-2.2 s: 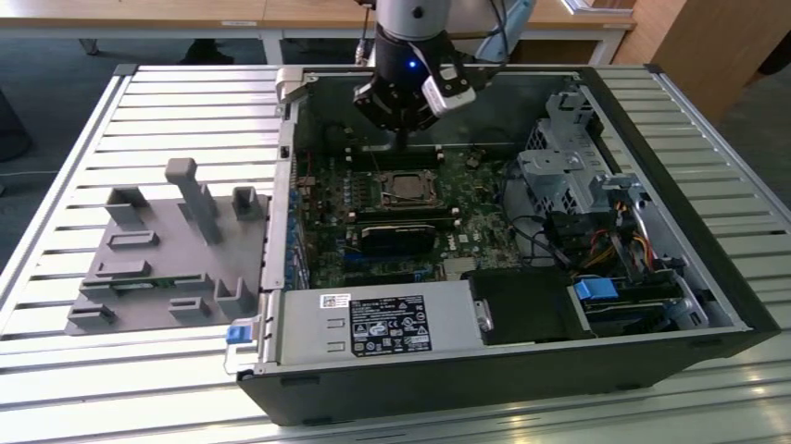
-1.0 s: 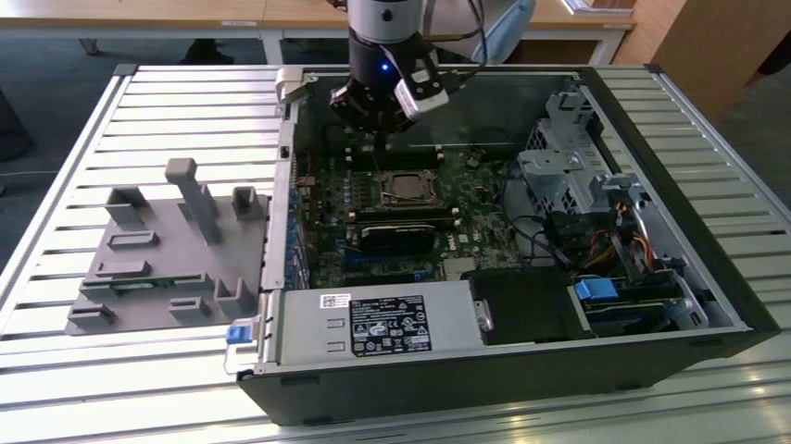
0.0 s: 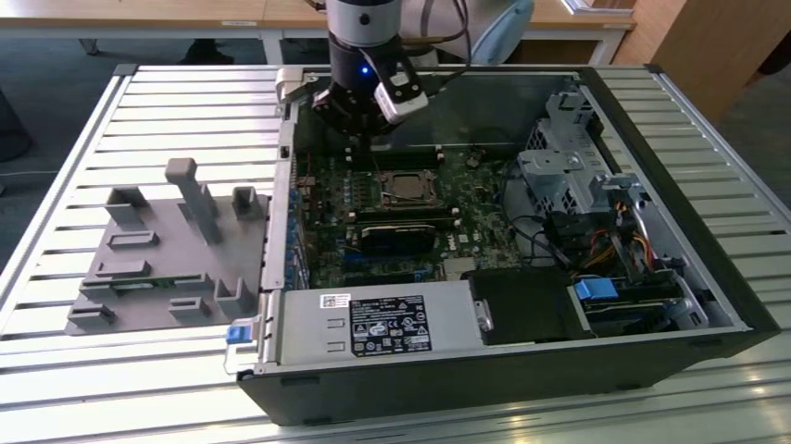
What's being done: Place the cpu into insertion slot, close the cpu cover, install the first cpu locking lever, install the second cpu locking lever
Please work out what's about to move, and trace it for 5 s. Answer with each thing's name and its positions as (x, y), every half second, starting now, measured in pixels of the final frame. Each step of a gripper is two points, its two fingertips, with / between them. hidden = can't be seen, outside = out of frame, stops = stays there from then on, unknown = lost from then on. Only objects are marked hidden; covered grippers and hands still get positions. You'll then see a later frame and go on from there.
first metal cpu locking lever: (376, 162) (376, 162) (376, 162) (376, 162) (376, 162) (376, 162) (376, 162) (379, 160) (388, 161) (394, 162) (398, 162)
gripper: (365, 162)/(364, 162) (361, 162)/(361, 162) (361, 161)/(360, 161) (361, 160)/(360, 160) (360, 159)/(360, 159) (360, 158)/(359, 158) (363, 158)/(362, 158) (369, 158)/(369, 158) (378, 158)/(378, 158) (389, 158)/(389, 158) (395, 157)/(394, 157)

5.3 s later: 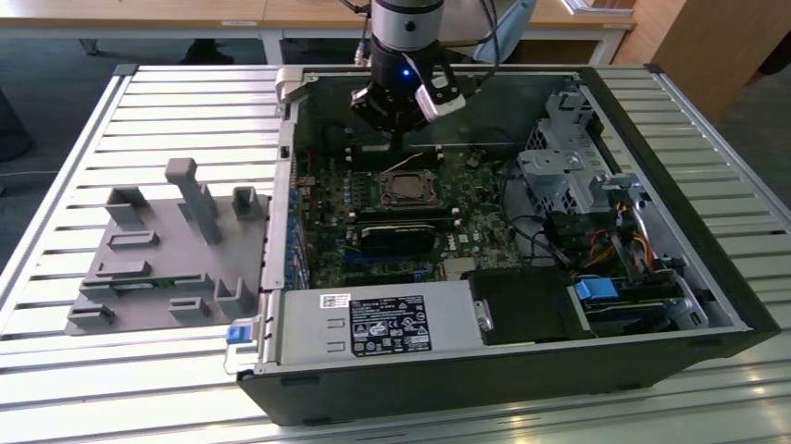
gripper: (395, 155)/(395, 155) (397, 157)/(396, 157) (400, 160)/(399, 160) (402, 162)/(401, 162) (403, 163)/(403, 163) (404, 163)/(403, 163) (405, 163)/(405, 163) stops

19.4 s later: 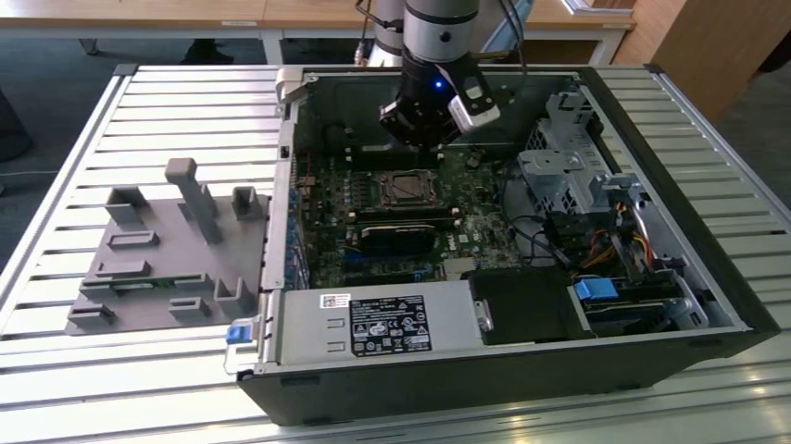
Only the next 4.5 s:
gripper: (421, 170)/(420, 170) (422, 176)/(421, 176) (422, 182)/(421, 182) (423, 190)/(422, 190) (423, 193)/(423, 193) (423, 195)/(423, 195) (419, 197)/(419, 197) (409, 200)/(409, 200) (402, 202)/(401, 202) (400, 206)/(399, 206)

